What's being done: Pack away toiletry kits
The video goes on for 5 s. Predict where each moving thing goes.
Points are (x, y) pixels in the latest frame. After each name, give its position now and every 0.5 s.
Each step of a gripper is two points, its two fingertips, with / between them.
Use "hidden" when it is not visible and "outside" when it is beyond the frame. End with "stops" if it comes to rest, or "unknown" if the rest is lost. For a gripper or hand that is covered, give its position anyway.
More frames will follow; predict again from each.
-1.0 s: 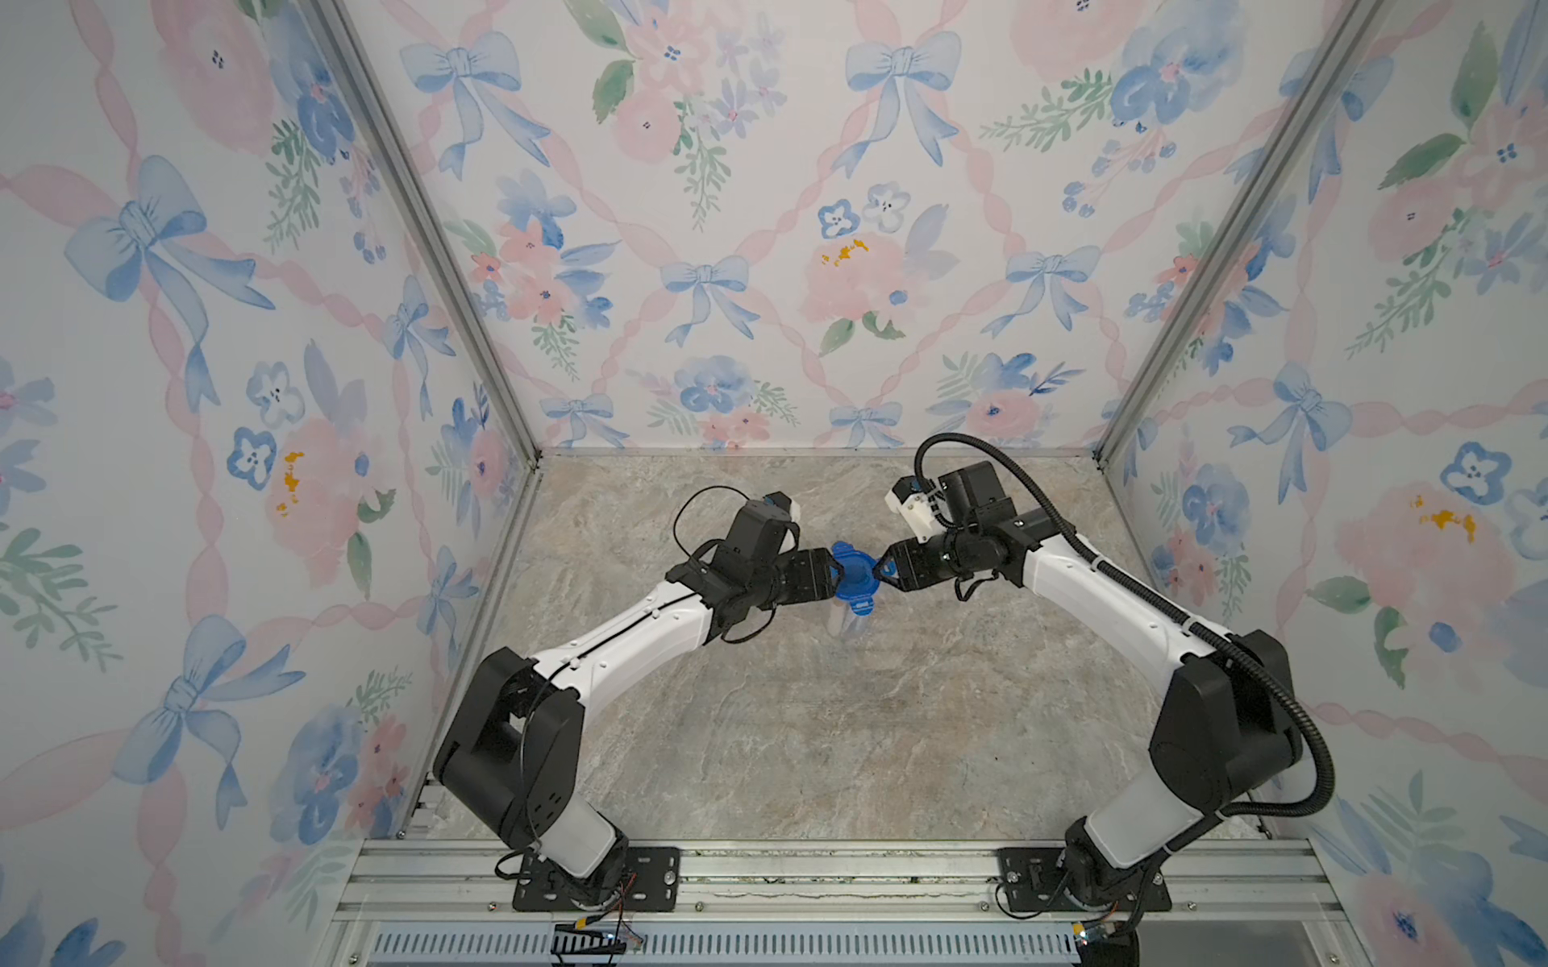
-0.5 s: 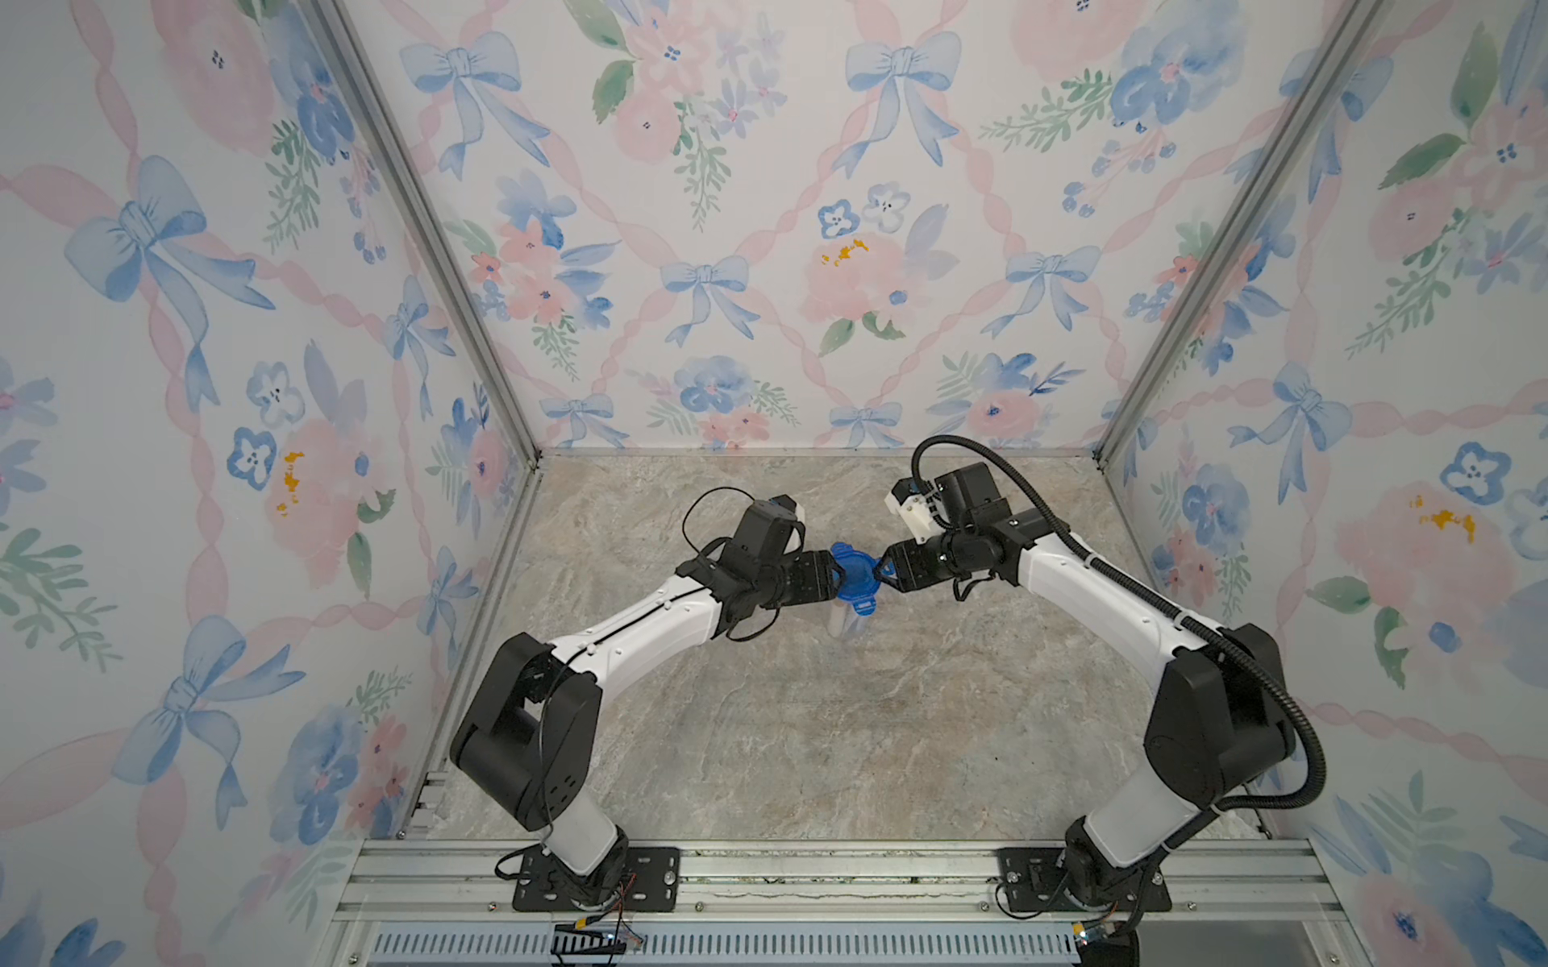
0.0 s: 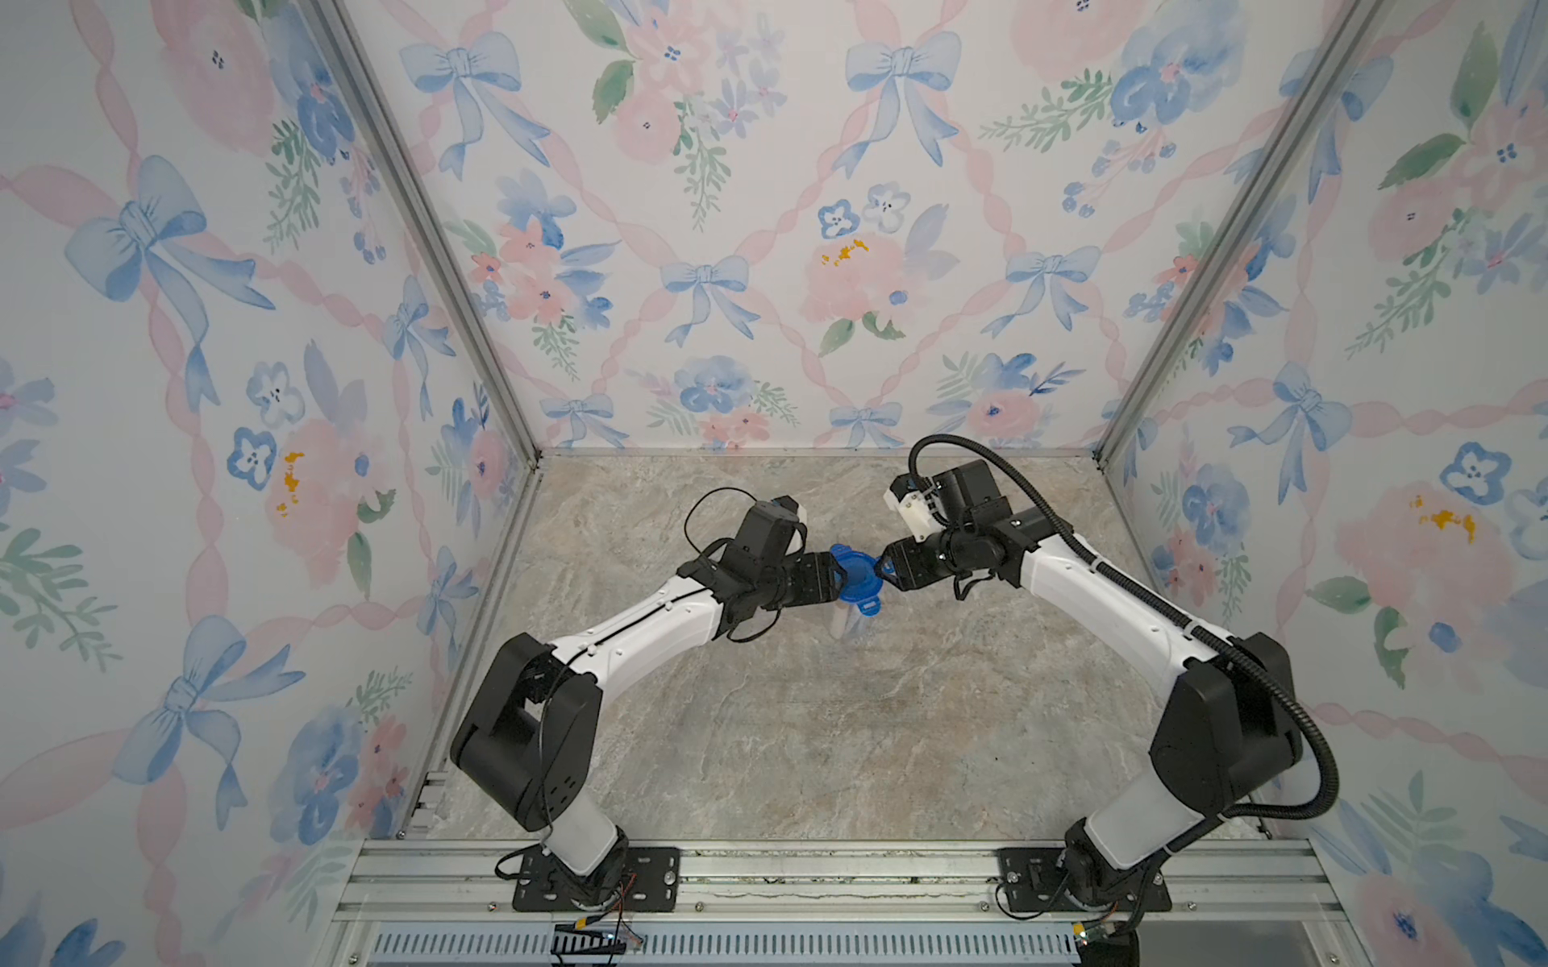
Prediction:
robot's left gripper: (810, 583)/(846, 577) (809, 581)/(845, 576) (817, 585)/(847, 580) (820, 592)/(848, 587) (824, 591)/(848, 587) (828, 591)/(850, 587) (831, 588)/(853, 585) (831, 590)/(853, 586) (811, 588)/(856, 580) (815, 530)/(852, 527) (847, 537)/(882, 545)
robot's right gripper: (875, 569)/(900, 559) (874, 559)/(898, 548) (863, 570)/(886, 560) (861, 571)/(883, 562) (862, 568)/(879, 562) (859, 564)/(874, 559) (859, 563)/(877, 560) (860, 566)/(876, 564) (873, 568)/(907, 561) (884, 607)/(916, 594) (876, 606)/(905, 595)

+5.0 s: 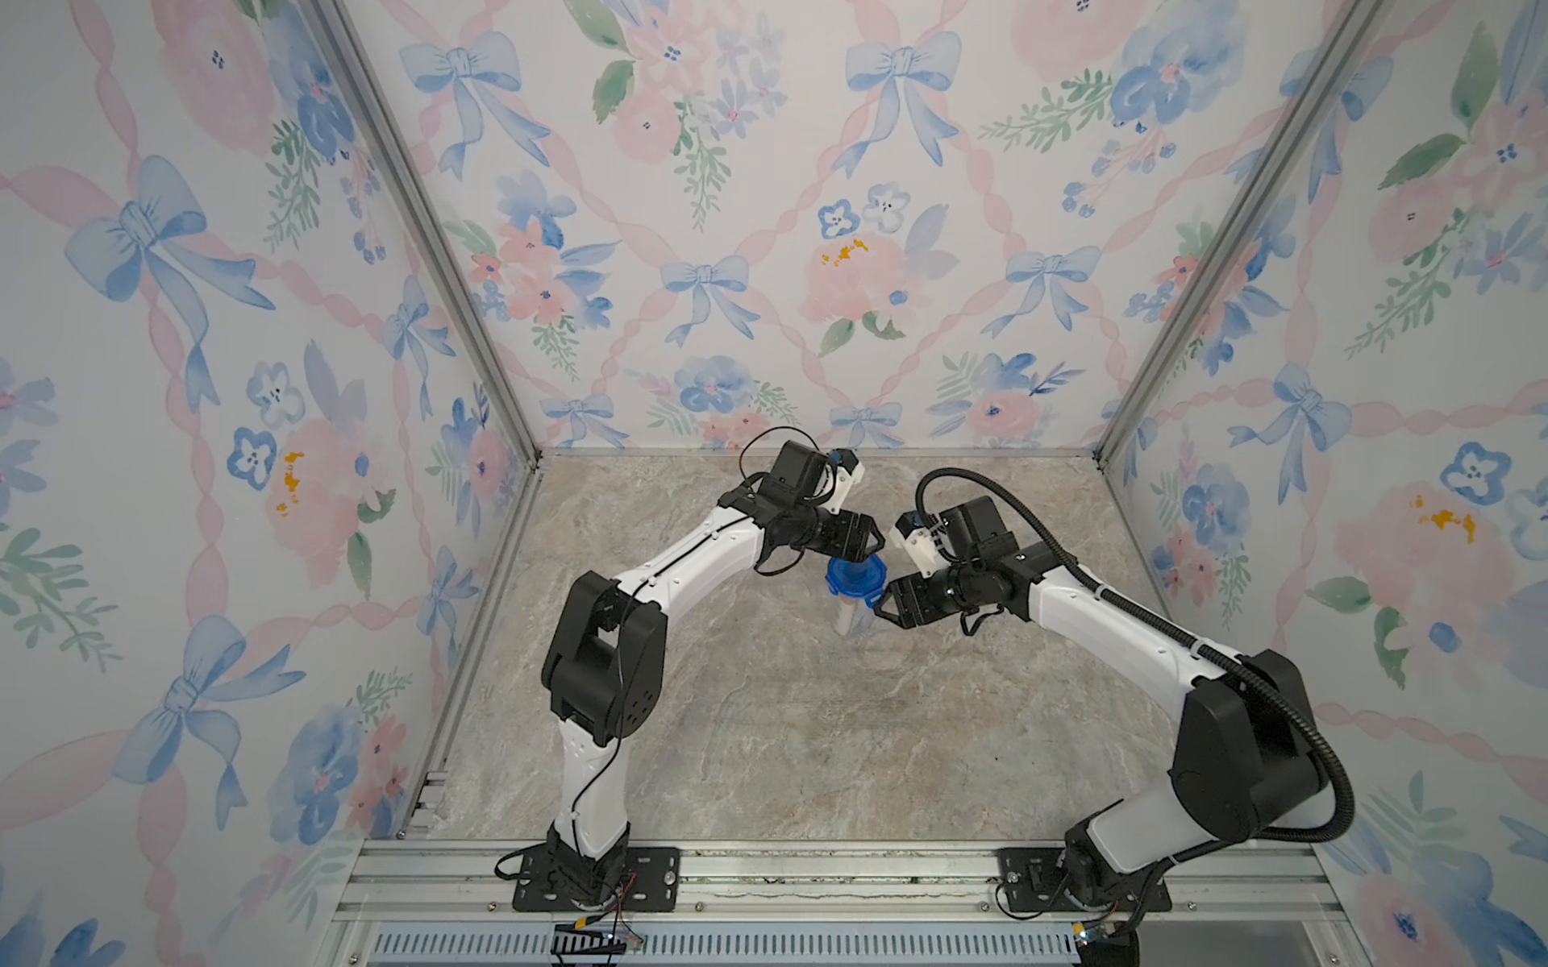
robot's left gripper: (847, 535)/(884, 544) (847, 547)/(877, 555) (844, 551)/(871, 559) (840, 556)/(867, 562) (838, 555)/(862, 560) (849, 556)/(861, 558) (845, 567)/(863, 569) (817, 562)/(842, 562) (795, 575)/(838, 574) (752, 563)/(803, 564) (614, 589)/(676, 577)
robot's right gripper: (876, 607)/(906, 597) (880, 597)/(908, 589) (882, 595)/(908, 588) (883, 589)/(907, 585) (884, 582)/(907, 579) (882, 591)/(905, 590) (870, 579)/(892, 577) (861, 574)/(883, 569) (868, 567)/(893, 561) (873, 570)/(918, 551) (969, 580)/(1027, 574)

